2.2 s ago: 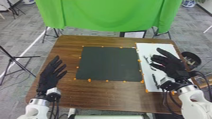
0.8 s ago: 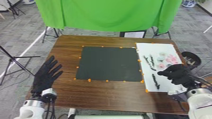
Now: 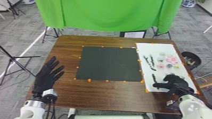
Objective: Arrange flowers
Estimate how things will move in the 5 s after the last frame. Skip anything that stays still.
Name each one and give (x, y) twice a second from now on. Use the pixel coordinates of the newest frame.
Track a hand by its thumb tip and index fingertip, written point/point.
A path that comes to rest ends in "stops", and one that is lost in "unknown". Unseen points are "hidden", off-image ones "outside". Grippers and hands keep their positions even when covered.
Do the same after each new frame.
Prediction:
single dark green leafy sprig: (156, 82) (156, 82) (155, 82) (155, 82) (154, 82) (153, 81) (148, 72) (136, 59) (109, 58) (94, 66) (91, 72)
left hand: (47, 65)/(54, 57) (47, 65)/(55, 57) (47, 65)/(55, 57) (47, 65)/(55, 57) (47, 66)/(55, 57) (47, 66)/(55, 58) (45, 66)/(53, 57) (39, 64)/(47, 56) (31, 64)/(39, 55) (32, 63)/(40, 55) (36, 62)/(44, 54)
right hand: (153, 85)/(164, 80) (154, 86)/(163, 81) (155, 87)/(162, 82) (156, 88)/(161, 84) (154, 87)/(158, 83) (152, 85)/(155, 83) (146, 75)/(150, 73) (134, 61)/(137, 59) (106, 61)/(109, 59) (92, 70)/(94, 67) (89, 76)/(90, 73)

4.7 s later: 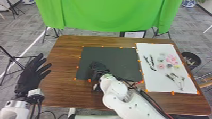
branched green sprig with pale buds: (176, 80) (176, 80) (176, 80) (176, 80) (176, 80) (176, 80) (176, 80) (176, 80) (175, 77) (174, 73) (165, 67)
left hand: (33, 63)/(42, 54) (37, 61)/(46, 53) (40, 61)/(48, 54) (35, 65)/(44, 57) (33, 66)/(42, 58) (33, 67)/(41, 59) stops
right hand: (90, 75)/(91, 72) (89, 77)/(90, 73) (87, 77)/(89, 73) (89, 70)/(95, 65) (143, 63)/(153, 57) (167, 65)/(179, 59) (171, 73)/(182, 68) (175, 80)/(185, 77) (176, 80)/(185, 78) (176, 75)/(183, 73) (169, 68)/(174, 66)

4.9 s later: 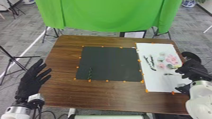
branched green sprig with pale buds: (173, 70) (133, 56) (120, 65) (109, 73) (109, 73) (109, 73) (109, 73) (107, 73) (104, 73) (102, 73) (100, 73)
left hand: (33, 68)/(42, 59) (34, 68)/(43, 59) (36, 68)/(45, 60) (38, 68)/(47, 60) (38, 68)/(47, 60) (38, 69)/(46, 61) (38, 69)/(46, 61) (38, 69)/(47, 61) stops
right hand: (176, 71)/(181, 69) (140, 55)/(145, 54) (123, 66)/(127, 64) (108, 73)/(112, 70) (108, 65)/(114, 63) (116, 70)/(118, 66) (117, 85)/(114, 82) (113, 84)/(111, 82) (112, 83)/(110, 81) (109, 82)/(107, 79) (105, 80)/(102, 77)

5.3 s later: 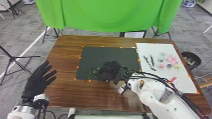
forked dark green sprig: (150, 63) (150, 63) (150, 63) hidden hidden (150, 63) (150, 63) (150, 63) (150, 63) (144, 58) (123, 70)
right hand: (102, 79)/(100, 76) (98, 78)/(97, 75) (98, 78)/(98, 73) (106, 69)/(108, 64) (118, 56)/(124, 51) (137, 56)/(146, 51) (143, 62)/(152, 57) (146, 65)/(151, 61) (146, 65)/(149, 63) (140, 59)/(144, 58) (122, 72)/(124, 68)

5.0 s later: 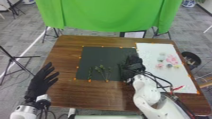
left hand: (42, 71)/(51, 63) (43, 71)/(51, 63) (43, 71)/(52, 63) (43, 71)/(52, 63) (43, 72)/(51, 64) (42, 72)/(51, 64) (42, 72)/(51, 64) (42, 71)/(51, 63) (37, 64)/(46, 56) (34, 59)/(43, 51) (35, 59)/(44, 51)
right hand: (122, 72)/(124, 68) (123, 74)/(125, 71) (122, 74)/(126, 71) (122, 74)/(128, 69) (143, 59)/(149, 53) (158, 63)/(162, 58) (158, 68)/(161, 64) (157, 67)/(160, 64) (131, 58)/(132, 55) (81, 60)/(79, 55) (76, 69)/(73, 65)

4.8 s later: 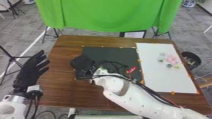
left hand: (34, 59)/(43, 51) (36, 59)/(46, 51) (36, 60)/(45, 52) (35, 62)/(44, 54) (35, 65)/(44, 58) (36, 66)/(45, 58) (36, 66)/(45, 58) (36, 66)/(45, 58) (36, 67)/(45, 59) (37, 66)/(46, 58) (38, 66)/(47, 58)
right hand: (75, 69)/(72, 65) (78, 70)/(74, 66) (80, 68)/(76, 62) (99, 60)/(99, 53) (143, 51)/(146, 42) (169, 63)/(174, 58) (167, 68)/(171, 64) (166, 68)/(169, 64) (156, 61)/(158, 58) (122, 56)/(122, 52) (96, 59)/(95, 55)

